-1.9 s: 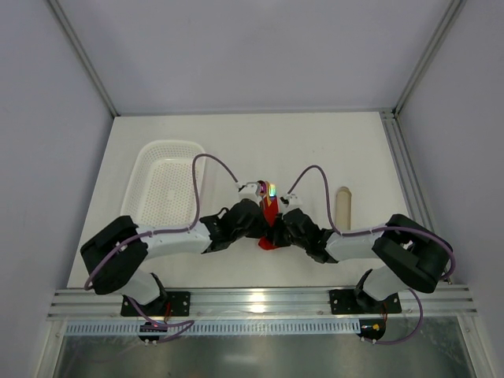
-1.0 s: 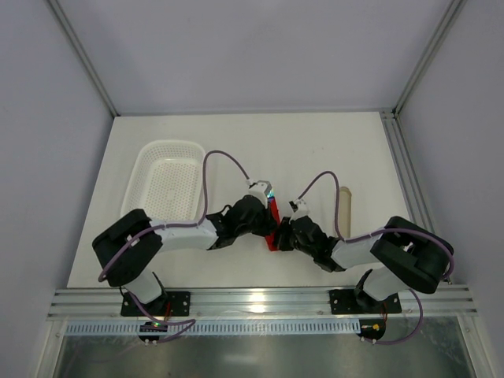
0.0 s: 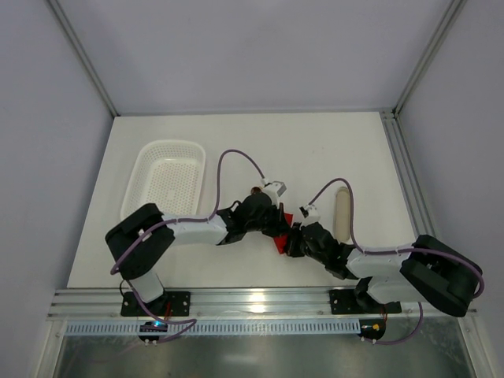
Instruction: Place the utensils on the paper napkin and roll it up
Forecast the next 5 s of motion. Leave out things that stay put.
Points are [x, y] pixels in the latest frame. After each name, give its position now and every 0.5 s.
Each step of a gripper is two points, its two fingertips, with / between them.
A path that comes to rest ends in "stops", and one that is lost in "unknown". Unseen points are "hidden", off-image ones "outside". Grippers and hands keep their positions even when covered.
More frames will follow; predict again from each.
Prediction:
robot's left gripper: [290, 229]/[291, 230] [290, 231]/[291, 231] [292, 235]/[293, 235] [292, 235]/[293, 235] [292, 235]/[293, 235] [292, 233]/[293, 233] [285, 213]/[291, 213] [273, 234]/[275, 235] [275, 247]/[276, 247] stops
robot's right gripper: [279, 242]/[279, 242] [277, 242]/[277, 242] [282, 243]/[287, 243] [282, 243]/[295, 242] [282, 242]/[294, 241] [287, 243]/[289, 243] [283, 242]/[284, 243] [278, 241]/[279, 242] [280, 243]/[281, 243] [285, 243]/[290, 245] [286, 221]/[289, 221]

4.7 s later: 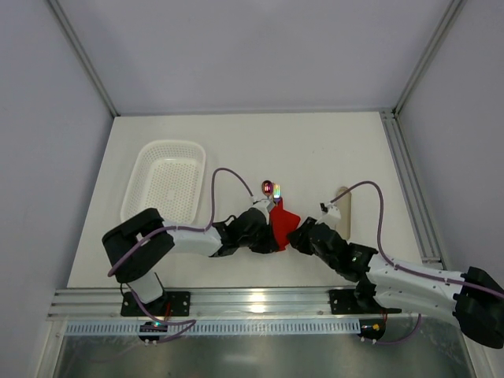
robot's left gripper: [277, 247]/[278, 248] [278, 247]/[279, 248] [271, 247]/[273, 247] [280, 240]/[282, 241] [279, 245]/[281, 246] [278, 248]/[280, 248] [274, 251]/[276, 251] [267, 256]/[269, 256] [276, 239]/[280, 240] [276, 248]/[279, 249] [276, 249]/[279, 250]
robot's right gripper: [288, 235]/[292, 236] [280, 230]/[282, 230] [283, 241]/[285, 241] [284, 241]/[286, 241] [286, 241]/[288, 241] [278, 226]/[279, 227] [281, 232]/[282, 232] [280, 232]/[282, 232] [282, 233]/[284, 233] [284, 235]/[286, 235] [285, 222]/[291, 223]

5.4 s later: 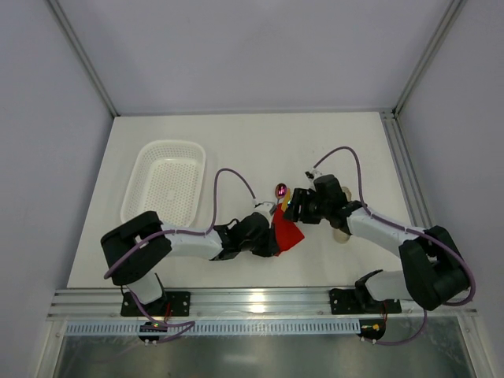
red paper napkin: [286, 232] [286, 233] [285, 234] [282, 235] [281, 236] [279, 238] [277, 240] [276, 242] [276, 239] [277, 236] [278, 233]
iridescent spoon: [276, 215] [276, 215] [275, 217] [273, 218] [272, 220] [269, 222] [266, 225] [265, 227] [265, 223] [265, 219] [264, 214]
iridescent fork: [282, 221] [282, 221] [280, 222] [278, 224] [276, 225] [275, 227] [272, 229] [271, 230] [270, 227] [270, 223] [270, 218]
golden knife: [280, 220] [280, 220] [278, 222] [276, 223] [275, 224] [272, 227] [270, 229] [269, 230] [268, 226] [267, 221] [267, 217]
robot's left gripper: [277, 249]/[279, 250] [277, 250]/[279, 251] [275, 251]/[278, 252] [273, 252]/[275, 253] [273, 253]/[275, 254] [255, 237]/[266, 239] [248, 238]/[259, 239] [250, 238]/[261, 238] [251, 238]/[262, 238] [258, 238]/[269, 239] [264, 234]/[274, 236]
robot's right gripper: [284, 217]/[296, 218] [277, 220]/[291, 219] [275, 218]/[288, 218] [275, 220]/[281, 220] [277, 222]/[278, 222] [274, 224]/[274, 224] [271, 226]/[271, 226] [269, 226]/[269, 226] [269, 223]/[269, 223] [268, 220]/[268, 220] [268, 216]/[268, 216]

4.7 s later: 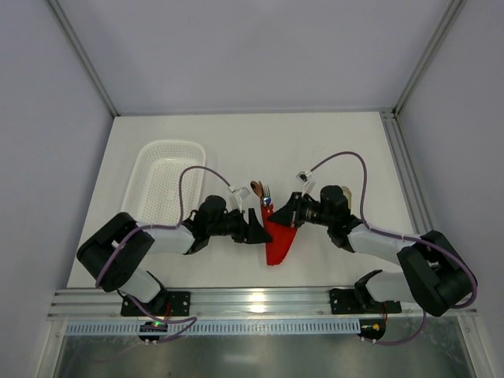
red paper napkin: [278, 235] [277, 230] [277, 227] [276, 226] [275, 226] [272, 225] [269, 214] [270, 204] [273, 200] stops
iridescent spoon: [265, 217] [264, 212] [264, 208] [264, 206] [264, 206] [262, 205] [259, 196] [258, 185] [259, 182] stops
iridescent fork: [270, 221] [269, 216] [269, 212] [269, 210] [269, 210] [268, 210] [264, 200] [264, 189] [266, 185] stops
golden knife: [267, 220] [266, 214] [266, 211] [266, 208] [266, 208] [264, 207] [260, 198] [260, 188] [262, 185] stops
robot's left gripper: [261, 237]/[272, 238] [266, 225]/[276, 229] [269, 220]/[277, 224] [269, 220]/[277, 224] [273, 223]/[275, 224] [270, 223]/[272, 224] [266, 212]/[269, 212] [268, 199]/[270, 200] stops
robot's right gripper: [268, 218]/[268, 218] [267, 212]/[267, 212] [267, 207]/[267, 207] [267, 207]/[267, 207] [268, 207]/[268, 207] [278, 198]/[282, 197] [274, 230]/[282, 226] [270, 231]/[280, 223] [264, 229]/[269, 223] [267, 227]/[268, 226] [269, 226]/[269, 225]

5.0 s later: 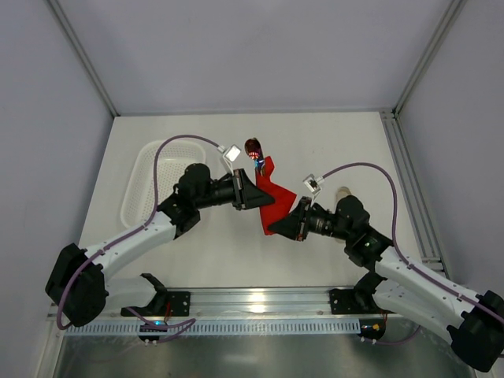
robot's right gripper: [269, 226]/[269, 225] [291, 225]/[295, 222] [273, 207]/[279, 205] [265, 212]/[274, 208] [266, 210]/[276, 205] [263, 213]/[273, 208] [262, 215]/[269, 210] [265, 214]/[265, 214] [268, 212]/[269, 211] [263, 212]/[264, 212] [261, 213]/[262, 213]

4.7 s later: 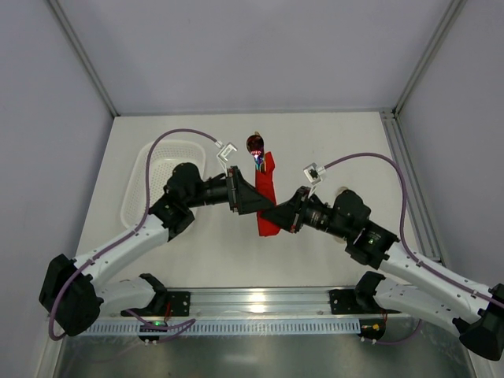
red paper napkin: [266, 196] [266, 197] [266, 198] [267, 200] [262, 193] [230, 180] [192, 172] [187, 178] [184, 185] [183, 191] [182, 192]
iridescent spoon: [261, 180] [261, 181] [262, 182] [263, 183] [259, 177] [227, 164] [190, 157] [185, 165] [182, 173] [180, 179] [180, 181]
iridescent fork: [263, 183] [262, 185] [263, 186] [264, 187] [260, 181] [229, 168] [190, 160] [186, 168] [183, 176] [181, 182] [181, 184]
golden knife: [265, 180] [264, 181] [265, 183] [266, 185] [262, 179] [230, 166] [190, 159] [185, 166] [181, 175] [180, 181] [179, 182]
robot's left gripper: [269, 198]/[274, 203] [271, 201]/[272, 202] [271, 203]/[272, 203] [271, 204]/[272, 204] [272, 203]/[273, 203] [216, 168]/[218, 168] [187, 175]/[189, 174] [187, 182]/[189, 181] [187, 193]/[190, 192] [184, 196]/[186, 194] [182, 197]/[186, 194]
robot's right gripper: [262, 213]/[262, 213] [261, 215]/[262, 214] [261, 222]/[264, 218] [257, 232]/[261, 226] [258, 233]/[261, 229] [276, 243]/[280, 230] [291, 255]/[296, 240] [294, 258]/[301, 243] stops

